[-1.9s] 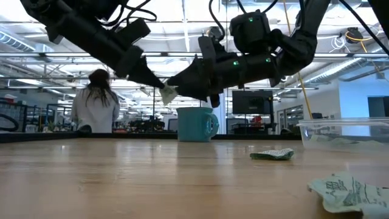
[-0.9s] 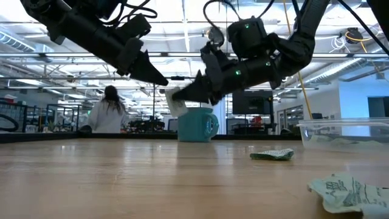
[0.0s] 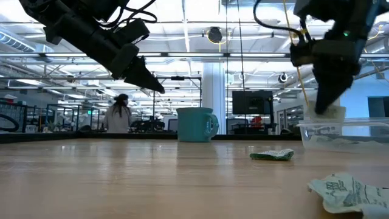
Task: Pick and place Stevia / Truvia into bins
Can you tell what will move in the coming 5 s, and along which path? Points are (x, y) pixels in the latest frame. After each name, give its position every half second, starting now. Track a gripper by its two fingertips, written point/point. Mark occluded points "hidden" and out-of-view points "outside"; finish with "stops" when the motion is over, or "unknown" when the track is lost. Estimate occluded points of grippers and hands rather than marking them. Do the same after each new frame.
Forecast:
pale green Stevia packet: (326, 117) (326, 128) (327, 139) stops
robot's left gripper: (162, 88)/(163, 88) (162, 87)/(163, 88) (121, 82)/(116, 79) outside outside outside outside outside outside (174, 53)/(174, 53) (266, 64)/(266, 64)
robot's right gripper: (318, 111)/(318, 111) (328, 123)/(327, 123) (294, 60)/(293, 65) (272, 21)/(269, 26) (265, 6)/(261, 11) (265, 7)/(261, 12) (265, 8)/(261, 12) (265, 8)/(261, 12) (264, 7)/(261, 11) (259, 1)/(256, 6) (259, 12)/(258, 15)

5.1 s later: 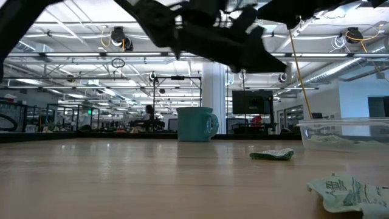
robot's left gripper: (283, 66)/(283, 66) (310, 87)/(313, 86) (254, 91)/(259, 89) (165, 27)/(167, 25) outside outside outside outside stops
robot's right gripper: (259, 13)/(258, 16) (259, 11)/(257, 14) (258, 10)/(257, 12) (267, 23)/(262, 27) (363, 13)/(334, 31) outside outside outside outside outside (333, 62)/(333, 62)

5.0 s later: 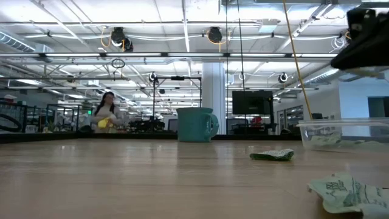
pale green Stevia packet: (363, 71) (361, 133) (361, 145) (361, 145) (361, 145) hidden hidden hidden (361, 145) stops
green and white Truvia packet: (272, 155) (272, 155) (272, 155) (272, 155) (272, 155) (272, 155) (283, 146) (302, 132) (320, 119) (335, 123) (346, 139)
robot's right gripper: (333, 62)/(333, 62) (336, 108)/(333, 105) (319, 92)/(311, 87) (294, 56)/(289, 55) (312, 77)/(295, 77) (300, 142)/(273, 133) (287, 161)/(268, 152) (274, 157)/(269, 154) (295, 107)/(293, 107) (346, 111)/(341, 110) (325, 25)/(305, 32)

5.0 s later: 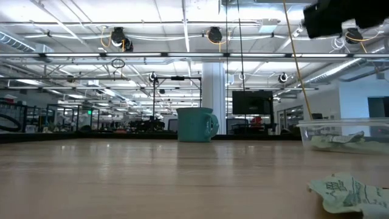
pale green Stevia packet: (352, 196) (352, 196) (352, 196) (352, 196) (349, 196) (326, 191) (289, 160) (297, 99) (316, 121) (322, 135) (323, 136)
robot's right gripper: (325, 25)/(305, 32) outside/(333, 6) (375, 91)/(296, 95) outside/(295, 177) outside/(304, 216) outside/(306, 218) (307, 176)/(282, 171) (312, 91)/(301, 91) (324, 114)/(319, 112) (316, 106)/(307, 100) outside

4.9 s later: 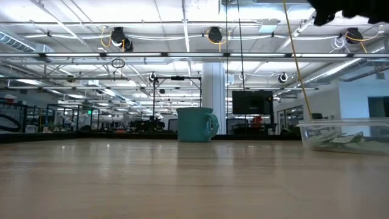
pale green Stevia packet: hidden hidden hidden hidden hidden hidden (35, 147) (224, 68) (320, 89) (328, 116) (322, 136)
robot's left gripper: outside (51, 27)/(20, 3) (18, 137)/outside outside outside outside outside (235, 30)/(235, 30) (310, 71)/(310, 71) (313, 90)/(315, 89) (287, 65)/(295, 61)

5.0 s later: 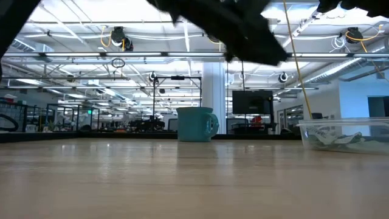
robot's left gripper: (280, 62)/(288, 58) (146, 11)/(146, 4) (81, 23)/(79, 15) (84, 60)/(77, 54) (87, 58)/(82, 52) (85, 68)/(80, 62) (90, 52)/(83, 45) (90, 55)/(83, 48) (91, 55)/(84, 49) stops
robot's right gripper: outside outside/(297, 3) (314, 0)/(313, 4) (316, 3)/(314, 6) (299, 29)/(298, 30) (302, 46)/(301, 47) (314, 32)/(309, 36) (313, 43)/(308, 46) (313, 47)/(308, 49) (311, 50)/(307, 52) (327, 43)/(314, 47)

